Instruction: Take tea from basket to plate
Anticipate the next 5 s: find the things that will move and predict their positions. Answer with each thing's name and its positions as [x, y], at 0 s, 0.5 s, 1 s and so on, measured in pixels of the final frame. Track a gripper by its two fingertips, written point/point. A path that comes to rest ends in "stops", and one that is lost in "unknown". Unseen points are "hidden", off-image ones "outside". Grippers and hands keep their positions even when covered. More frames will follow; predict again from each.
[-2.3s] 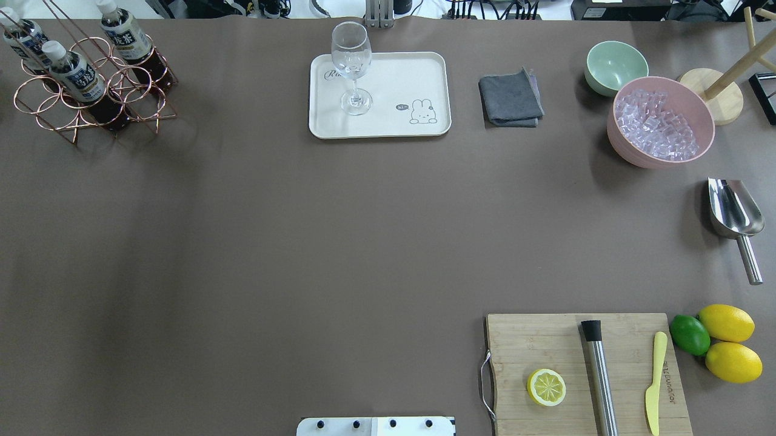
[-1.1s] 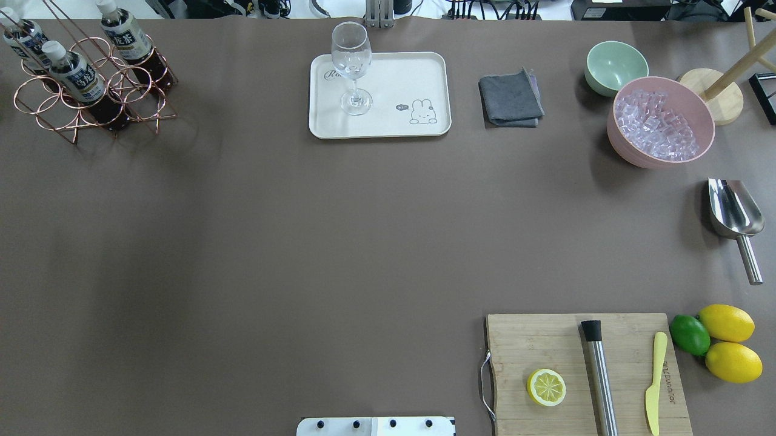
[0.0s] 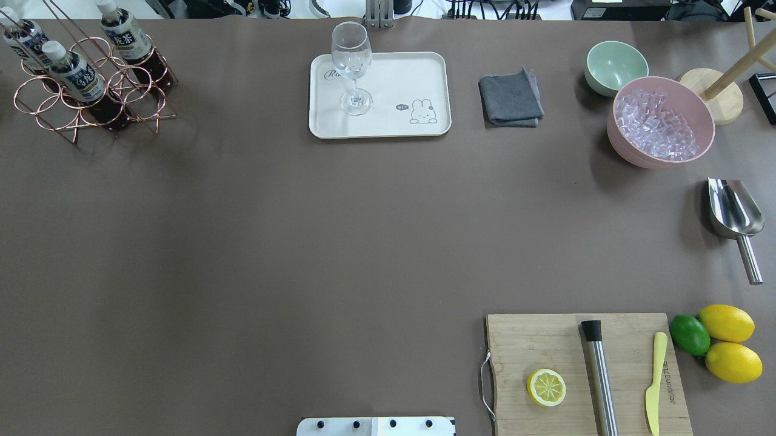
copper wire basket: [92, 82] [92, 82] [92, 82] [92, 82] [83, 84] [79, 94] [91, 118] [148, 155] [224, 191] [279, 220] [325, 243]
tea bottle with white cap: [136, 47] [136, 47] [136, 47] [136, 47] [124, 44] [117, 44] [139, 66] [205, 111] [277, 145] [328, 173] [370, 195]
tea bottle with white cap: [87, 87] [87, 87] [87, 87] [87, 87] [75, 86] [66, 92] [78, 120] [143, 168] [223, 208] [279, 237] [327, 260]
tea bottle with white cap: [38, 53] [38, 53] [38, 53] [38, 53] [25, 61] [13, 77] [18, 94] [81, 126] [163, 166] [218, 196] [262, 222]
robot's left gripper: outside outside outside/[17, 20] outside/[13, 19] outside outside outside [54, 47]/[51, 62] [139, 102]/[137, 117] [215, 145]/[214, 160] [271, 177]/[273, 191]

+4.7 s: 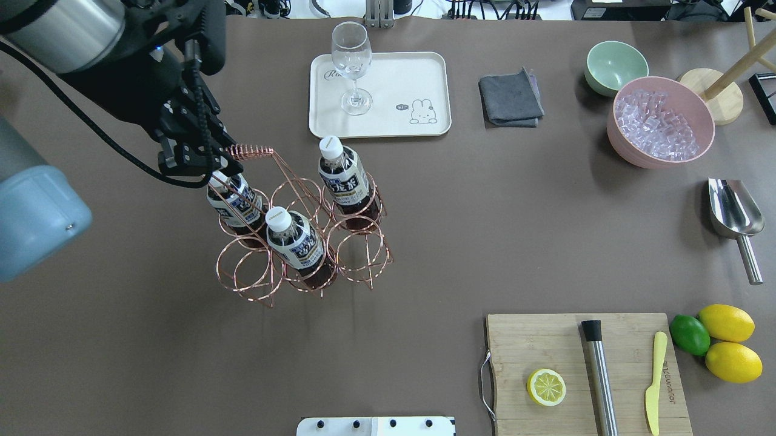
copper wire basket: [301, 231] [341, 251] [380, 268] [389, 257] stops
tea bottle with white cap: [348, 184] [384, 202] [420, 219] [431, 209] [430, 214] [430, 224] stops
tea bottle with white cap: [301, 248] [344, 268] [385, 286] [395, 274] stops
tea bottle with white cap: [239, 208] [278, 232] [315, 252] [325, 237] [324, 240] [324, 247] stops
robot's left gripper: [240, 161]/[239, 175] [289, 186]/[292, 200] [360, 204]/[364, 218] [381, 199]/[386, 213] [385, 208]/[389, 221] [388, 209]/[392, 222] stops
robot's right gripper: outside outside outside outside outside [654, 152]/[705, 184] [534, 150]/[583, 181] [469, 173]/[516, 209] [444, 201]/[490, 235] [435, 191]/[477, 225] [421, 187]/[455, 220]

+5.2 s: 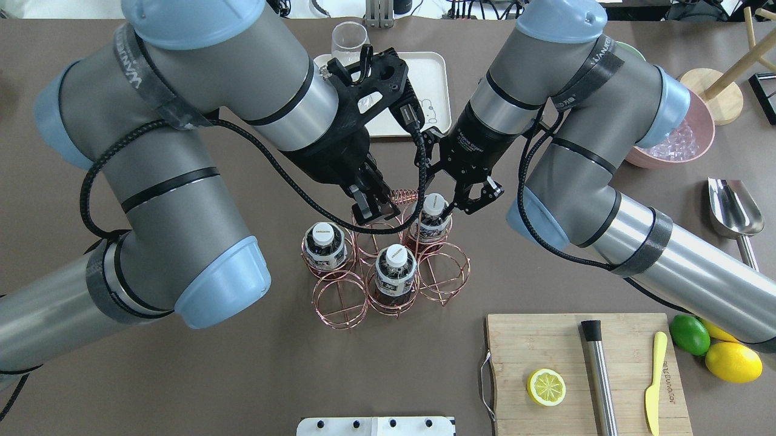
copper wire basket: [386, 260] [387, 260] [390, 255] [399, 239] [367, 186] [249, 172] [187, 167] [98, 139] [94, 111] [90, 75] [78, 90]
tea bottle with white cap: [433, 222] [441, 199] [450, 129] [442, 83] [428, 71] [419, 66] [409, 74] [414, 73] [420, 74] [422, 80] [416, 81]
tea bottle with white cap: [395, 276] [395, 276] [398, 270] [404, 255] [371, 204] [253, 190] [180, 183] [91, 155] [80, 122] [77, 83] [68, 95]
tea bottle with white cap: [325, 248] [325, 248] [328, 243] [333, 222] [298, 179] [182, 156] [129, 149] [38, 110] [33, 84] [30, 53] [19, 71]
robot's left gripper: [392, 206]/[397, 219] [393, 206]/[397, 219] [393, 205]/[398, 218] [384, 179]/[389, 193] [322, 121]/[327, 135] [199, 97]/[201, 109] [80, 94]/[78, 107] outside outside outside outside
robot's right gripper: [420, 196]/[445, 220] [439, 177]/[454, 192] [465, 93]/[480, 110] [457, 45]/[473, 59] [437, 46]/[453, 55] [426, 61]/[442, 66] [416, 55]/[432, 59] [421, 44]/[438, 47] [426, 47]/[443, 49] [427, 53]/[445, 54] [416, 47]/[452, 49]

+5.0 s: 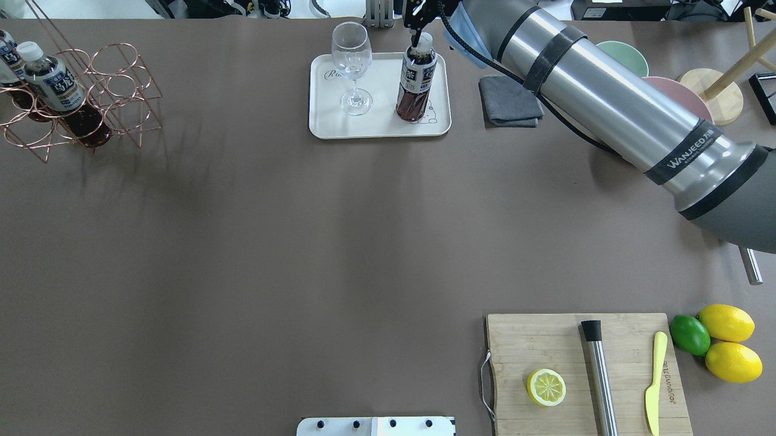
copper wire basket: [75, 92] [112, 73] [117, 75] stops
tea bottle with white cap: [65, 96] [99, 84] [107, 86] [116, 84] stops
tea bottle with white cap: [16, 73] [53, 54] [60, 57] [69, 56] [67, 54] stops
robot's left gripper: outside [4, 0]/[4, 11] [16, 1]/[16, 13] outside/[16, 19] outside/[11, 15] outside outside outside outside outside outside
robot's right gripper: [416, 48]/[451, 50] [455, 53]/[503, 57] [593, 115]/[642, 112] [771, 192]/outside outside outside outside outside outside outside outside

